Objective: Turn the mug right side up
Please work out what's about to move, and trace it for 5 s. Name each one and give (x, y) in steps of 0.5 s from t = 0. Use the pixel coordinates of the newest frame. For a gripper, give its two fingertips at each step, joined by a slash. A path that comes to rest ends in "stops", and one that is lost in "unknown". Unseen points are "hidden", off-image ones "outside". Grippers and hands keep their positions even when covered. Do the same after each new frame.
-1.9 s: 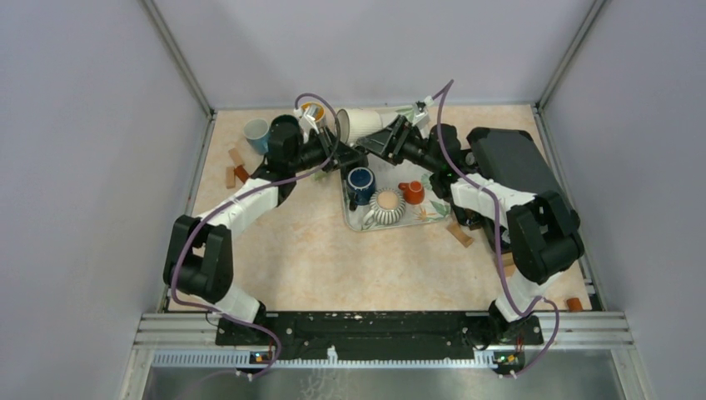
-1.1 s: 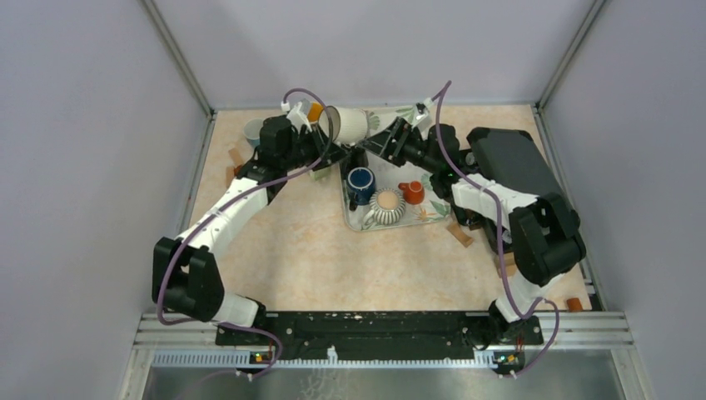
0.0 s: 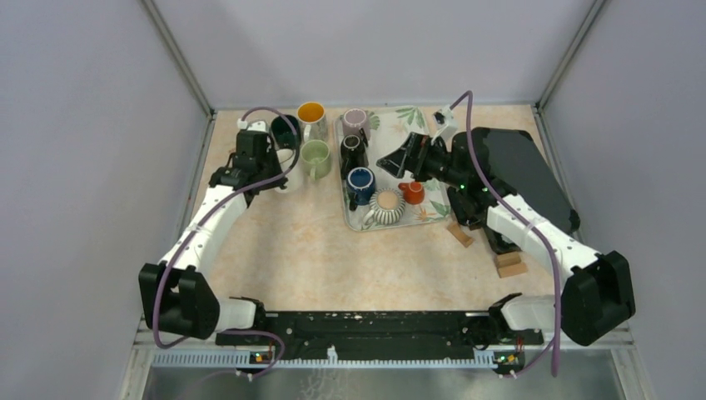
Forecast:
robot's left gripper: (279, 178)/(283, 177) (279, 188)/(283, 187) (282, 185)/(286, 184) (284, 183)/(288, 182) (287, 180)/(291, 179) (288, 178)/(291, 177) (289, 179)/(293, 178) (288, 193)/(292, 192) (287, 183)/(291, 182) (288, 183)/(296, 181) (283, 183)/(306, 178)
robot's right gripper: (378, 162)/(399, 163) (384, 166)/(406, 167) (387, 174)/(409, 174) (388, 174)/(411, 174) (388, 174)/(411, 174) (389, 173)/(412, 173) (389, 178)/(412, 178) stops

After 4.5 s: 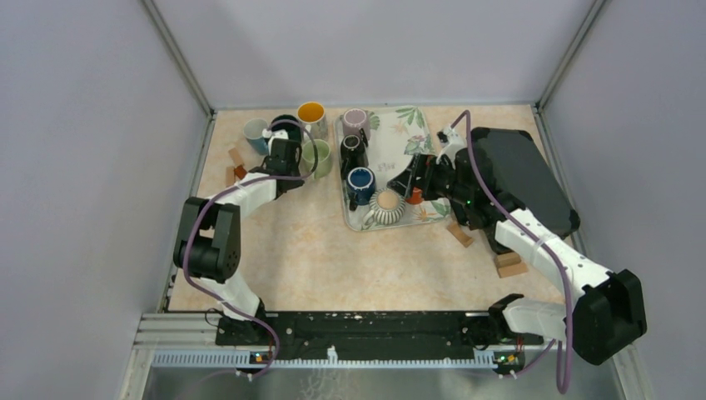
striped round mug: (387, 206) (387, 206) (387, 206) (387, 206) (387, 206) (388, 206) (390, 206) (397, 203) (408, 199) stops
small red cup: (413, 192) (413, 192) (413, 192) (413, 192) (413, 192) (413, 192) (413, 192) (415, 191) (424, 185) (426, 185) hidden
robot's left gripper: (288, 183)/(296, 181) (283, 184)/(306, 178) (285, 173)/(313, 167) (334, 197)/(360, 201) (343, 204)/(368, 214) (338, 212)/(363, 220) (358, 217)/(381, 223) (379, 219)/(402, 227) (394, 211)/(418, 214) (353, 191)/(380, 189) (327, 182)/(354, 182)
robot's right gripper: (389, 183)/(412, 183) (391, 181)/(416, 182) (396, 188)/(423, 190) (403, 202)/(433, 205) (401, 197)/(429, 201) (393, 210)/(421, 214) (407, 211)/(435, 217) (412, 213)/(440, 219) (419, 214)/(447, 221) (408, 218)/(435, 225) (395, 204)/(421, 211)

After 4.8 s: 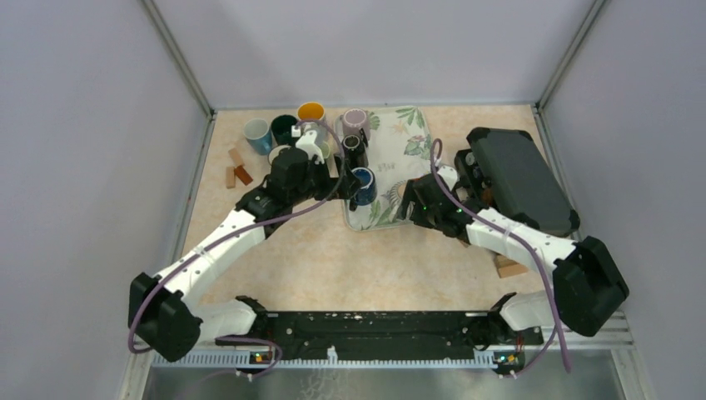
striped round mug: (413, 197) (413, 195) (412, 192) (409, 189) (410, 187) (411, 187) (411, 188) (408, 189) (405, 186) (393, 169) (372, 149)
robot's left gripper: (335, 183)/(361, 182) (321, 184)/(347, 184) (320, 187)/(346, 188) (319, 188)/(344, 188) (320, 187)/(345, 188) (321, 189)/(345, 189) (323, 190)/(347, 191) (330, 200)/(351, 196) (341, 204)/(357, 197) (348, 201)/(362, 193) (356, 188)/(365, 180)
robot's right gripper: (399, 211)/(425, 218) (395, 202)/(419, 208) (399, 190)/(425, 193) (396, 195)/(414, 199) (408, 205)/(417, 207) (408, 203)/(416, 203) (410, 202)/(415, 202) (406, 202)/(410, 202) (404, 204)/(408, 205) (395, 189)/(398, 190) (372, 168)/(374, 169)

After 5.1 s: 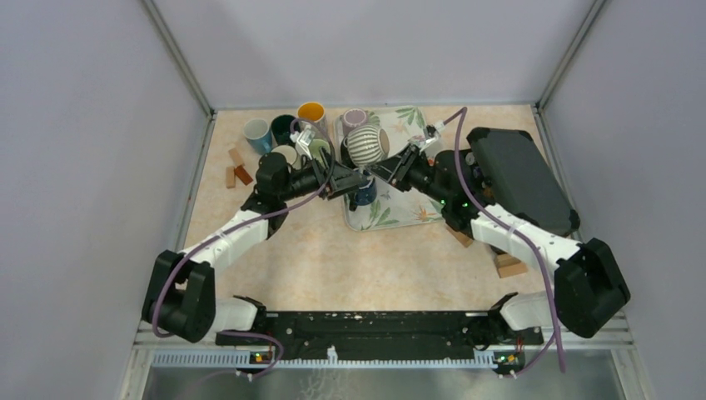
striped round mug: (366, 145) (359, 142) (355, 141) (353, 142) (355, 143) (353, 144) (352, 146) (350, 148) (344, 140) (338, 139) (312, 145)
robot's left gripper: (358, 185)/(365, 177) (363, 177)/(366, 172) (365, 176)/(365, 173) (364, 176)/(365, 174) (362, 176)/(363, 175) (359, 177)/(361, 176) (356, 178)/(358, 177) (351, 177)/(354, 177) (344, 168)/(348, 167) (340, 169)/(344, 168) (326, 171)/(331, 170)
robot's right gripper: (368, 166)/(370, 168) (360, 163)/(361, 165) (356, 164)/(358, 165) (355, 164)/(356, 166) (356, 166)/(357, 167) (353, 167)/(354, 169) (352, 169)/(353, 170) (351, 171)/(353, 173) (351, 178)/(356, 183) (357, 176)/(366, 182) (370, 175)/(382, 182)

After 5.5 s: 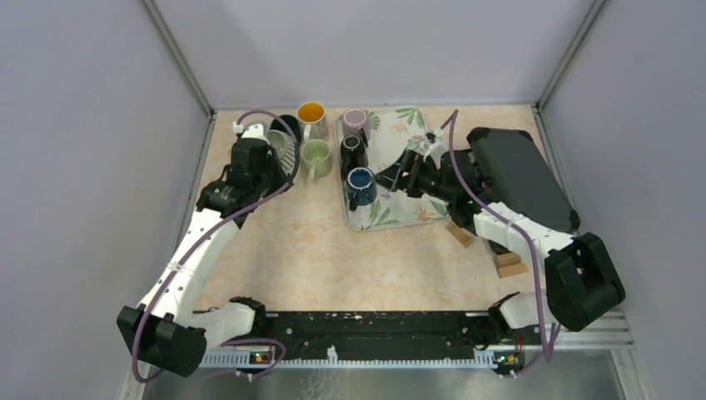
striped round mug: (276, 152) (252, 183) (255, 194) (257, 190) (257, 185) stops
robot's left gripper: (280, 180)/(286, 178) (257, 204)/(263, 202) (260, 207)/(265, 205) (263, 204)/(267, 201) (264, 202)/(269, 200) (264, 206)/(270, 204) (257, 210)/(280, 200) (274, 196)/(302, 188) (331, 196)/(357, 198) (353, 196)/(364, 198) (358, 194)/(364, 195)
robot's right gripper: (373, 177)/(391, 182) (383, 178)/(402, 183) (389, 176)/(407, 180) (388, 176)/(406, 180) (388, 176)/(406, 180) (388, 177)/(406, 180) (391, 180)/(411, 183) (397, 184)/(420, 189) (410, 180)/(435, 185) (416, 188)/(442, 193) (417, 195)/(442, 200)

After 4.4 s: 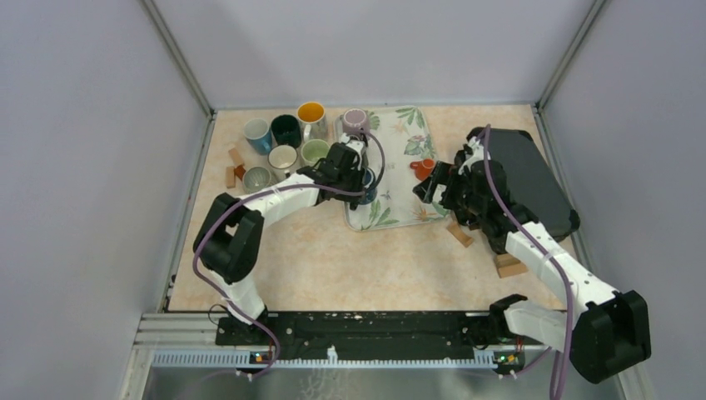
dark blue mug: (362, 185) (366, 180) (368, 177) (381, 177) (399, 155) (411, 144) stops
robot's left gripper: (352, 195)/(363, 198) (358, 194)/(365, 196) (361, 192)/(364, 193) (375, 193)/(378, 194) (395, 171)/(398, 171) (405, 163)/(407, 163) stops
robot's right gripper: (416, 188)/(442, 193) (417, 194)/(442, 199) (413, 199)/(437, 204) (404, 201)/(424, 207) (404, 185)/(415, 191) (407, 173)/(409, 176) (409, 170)/(408, 171) (409, 169)/(408, 170) (406, 168)/(406, 169) stops

